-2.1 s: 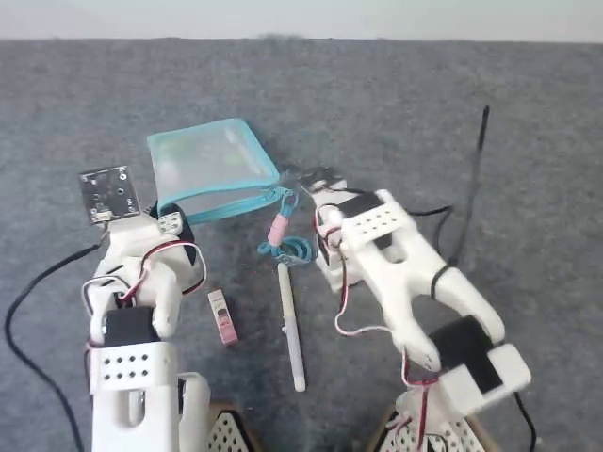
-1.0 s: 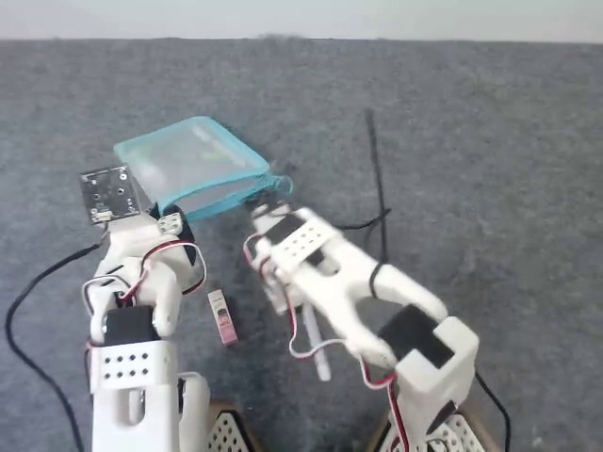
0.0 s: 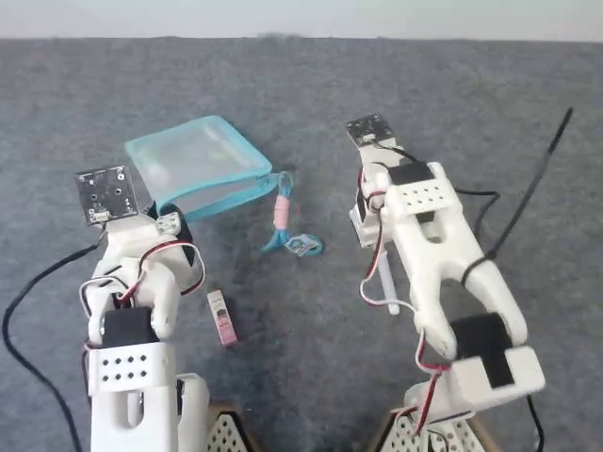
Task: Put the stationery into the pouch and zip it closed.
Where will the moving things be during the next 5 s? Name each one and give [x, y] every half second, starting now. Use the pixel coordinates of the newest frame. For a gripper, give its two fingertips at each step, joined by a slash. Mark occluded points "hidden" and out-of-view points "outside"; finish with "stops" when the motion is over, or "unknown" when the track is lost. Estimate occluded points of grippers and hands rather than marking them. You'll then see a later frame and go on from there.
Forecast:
translucent pouch with blue zipper: [200, 168] [200, 168] [198, 168] [197, 169] [199, 168] [200, 168] [199, 168] [198, 168] [193, 169] [168, 178] [144, 186]
cream and lilac pen: [382, 256] [380, 262] [380, 265] [381, 262] [349, 249] [295, 231] [257, 211] [230, 190] [203, 175] [174, 182] [146, 190]
left gripper: [154, 204]/[161, 202] [154, 204]/[161, 202] [148, 205]/[155, 203] [146, 205]/[154, 203] [151, 205]/[159, 203] [153, 204]/[160, 202] [153, 204]/[160, 202] [153, 204]/[160, 202] [146, 205]/[153, 203] [111, 210]/[119, 208] [77, 215]/[84, 212]
right gripper: [372, 240]/[390, 234] [371, 264]/[394, 255] [376, 280]/[390, 275] [383, 276]/[393, 271] [361, 273]/[371, 265] [306, 251]/[315, 242] [271, 226]/[280, 217] [252, 204]/[264, 191] [236, 194]/[249, 180] [229, 237]/[242, 226] [222, 281]/[235, 271]

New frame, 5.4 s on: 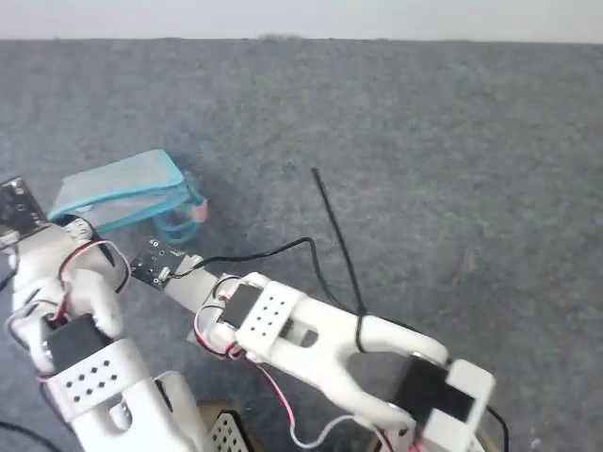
translucent pouch with blue zipper: [124, 193] [163, 190] [202, 186] [240, 183] [248, 182] [253, 182] [253, 182] [253, 182] [255, 182] [257, 182] [245, 176]
cream and lilac pen: [122, 196] [162, 190] [202, 184] [241, 178] [251, 178] [256, 178] [257, 178] [259, 178] [260, 178] hidden hidden
pink and white eraser: hidden hidden hidden hidden hidden [378, 293] hidden [347, 251] [304, 241] hidden hidden
left gripper: [49, 219]/[57, 216] [99, 220]/[106, 217] [148, 220]/[156, 218] [198, 220]/[206, 219] [206, 222]/[215, 221] [211, 222]/[220, 221] [212, 222]/[220, 221] [212, 222]/[220, 221] [213, 223]/[222, 222] [215, 223]/[223, 222] [216, 218]/[225, 217]
right gripper: [216, 315]/[230, 307] [265, 303]/[279, 295] [314, 290]/[327, 282] [363, 278]/[376, 270] [366, 285]/[386, 276] [371, 293]/[389, 285] [383, 284]/[396, 278] [363, 266]/[376, 258] [299, 246]/[310, 238] [259, 216]/[269, 208] [235, 188]/[248, 177]

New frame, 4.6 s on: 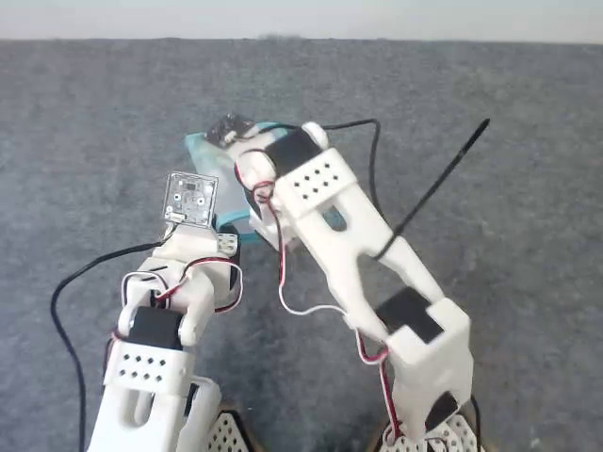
translucent pouch with blue zipper: [257, 182] [242, 175] [250, 179] [257, 186] [260, 199] [252, 195] [245, 191] [247, 190] [258, 186] [320, 209] [320, 206]
cream and lilac pen: hidden hidden hidden [256, 180] [263, 195] [258, 190] [254, 186] [256, 186] [262, 182] [322, 205] [320, 205]
pink and white eraser: hidden hidden hidden [240, 179] [244, 189] [240, 183] [237, 179] [239, 178] [250, 176] [316, 195] [315, 194]
left gripper: [215, 223]/[223, 222] [216, 217]/[225, 216] [215, 221]/[224, 220] [214, 224]/[222, 224] [207, 223]/[216, 225] [194, 220]/[203, 220] [185, 218]/[193, 217] [188, 217]/[196, 216] [204, 215]/[212, 215] [228, 220]/[236, 221] [239, 220]/[248, 222]
right gripper: [253, 210]/[263, 202] [231, 183]/[244, 171] [273, 173]/[291, 160] [310, 180]/[332, 165] [320, 243]/[347, 223] [304, 259]/[330, 234] [290, 264]/[313, 239] [286, 233]/[302, 221] [290, 226]/[299, 218] [254, 258]/[263, 250] [266, 264]/[285, 243]

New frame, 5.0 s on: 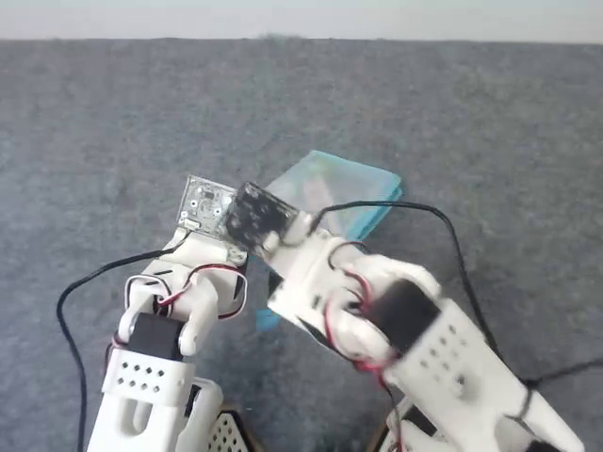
translucent pouch with blue zipper: [320, 206] [308, 209] [295, 211] [285, 213] [287, 212] [284, 212] [270, 203] [247, 190] [266, 151] [250, 179] [234, 194]
cream and lilac pen: [320, 205] [312, 207] [303, 209] [296, 210] [296, 209] [293, 208] [273, 198] hidden hidden hidden hidden
pink and white eraser: [315, 194] [304, 195] [292, 196] [284, 197] [282, 196] [282, 196] [263, 189] hidden [252, 149] hidden hidden
left gripper: [239, 220]/[248, 222] [227, 222]/[236, 223] [215, 224]/[224, 224] [205, 225]/[214, 225] [209, 226]/[217, 226] [204, 224]/[212, 224] [200, 220]/[223, 223] [195, 221]/[227, 227] [207, 228]/[263, 249] [237, 237]/[263, 247] [242, 241]/[251, 244]
right gripper: [266, 264]/[285, 243] [282, 270]/[310, 232] [297, 276]/[336, 221] [307, 277]/[351, 218] [297, 266]/[329, 224] [294, 255]/[308, 240] [300, 236]/[308, 229] [291, 202]/[299, 196] [301, 193]/[308, 186] [288, 220]/[295, 212] [286, 238]/[297, 227]

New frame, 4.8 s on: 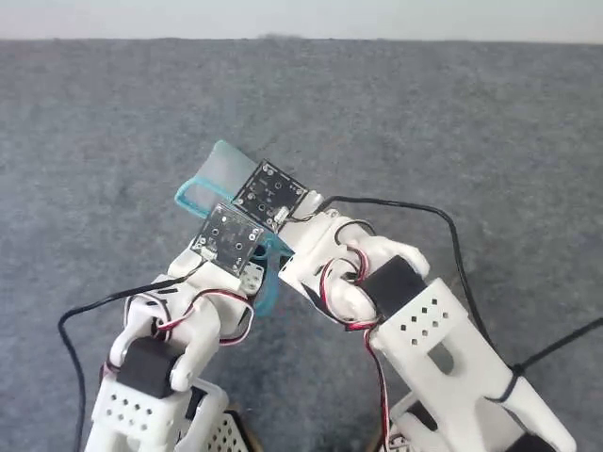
translucent pouch with blue zipper: [240, 196] [226, 192] [217, 190] [217, 190] [217, 190] [217, 190] [227, 192] [260, 194] [286, 195] [297, 199] [307, 205]
left gripper: [255, 243]/[264, 247] [223, 237]/[231, 240] [204, 234]/[213, 235] [205, 234]/[213, 235] [203, 234]/[212, 236] [201, 234]/[210, 236] [192, 231]/[200, 233] [179, 230]/[188, 231] [184, 229]/[192, 230] [184, 229]/[206, 230] [192, 232]/[241, 231]
right gripper: [280, 235]/[287, 228] [296, 241]/[311, 226] [294, 250]/[322, 215] [264, 253]/[306, 195] [241, 239]/[275, 188] [231, 220]/[249, 196] [247, 218]/[255, 209] [286, 227]/[294, 219] [323, 219]/[331, 211] [334, 222]/[361, 208] [349, 224]/[421, 200]

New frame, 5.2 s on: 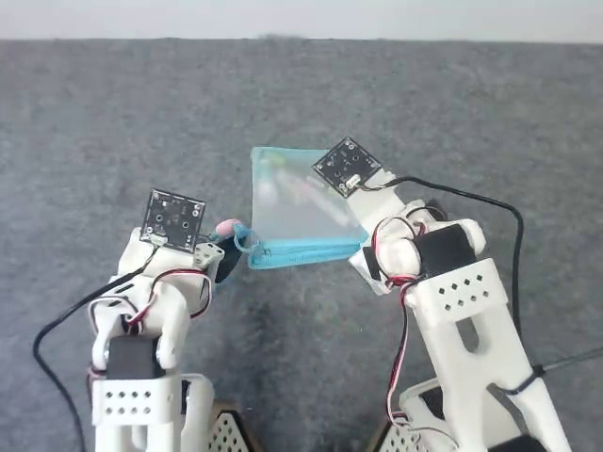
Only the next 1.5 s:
translucent pouch with blue zipper: [308, 206] [312, 234] stops
cream and lilac pen: [316, 197] [316, 223] stops
pink and white eraser: [296, 187] [296, 208] stops
left gripper: [195, 233]/[245, 233] [194, 247]/[253, 267] [185, 251]/[246, 262] [189, 252]/[248, 263]
right gripper: [352, 224]/[430, 200] [366, 245]/[449, 203] [405, 276]/[430, 258] [410, 299]/[422, 286]

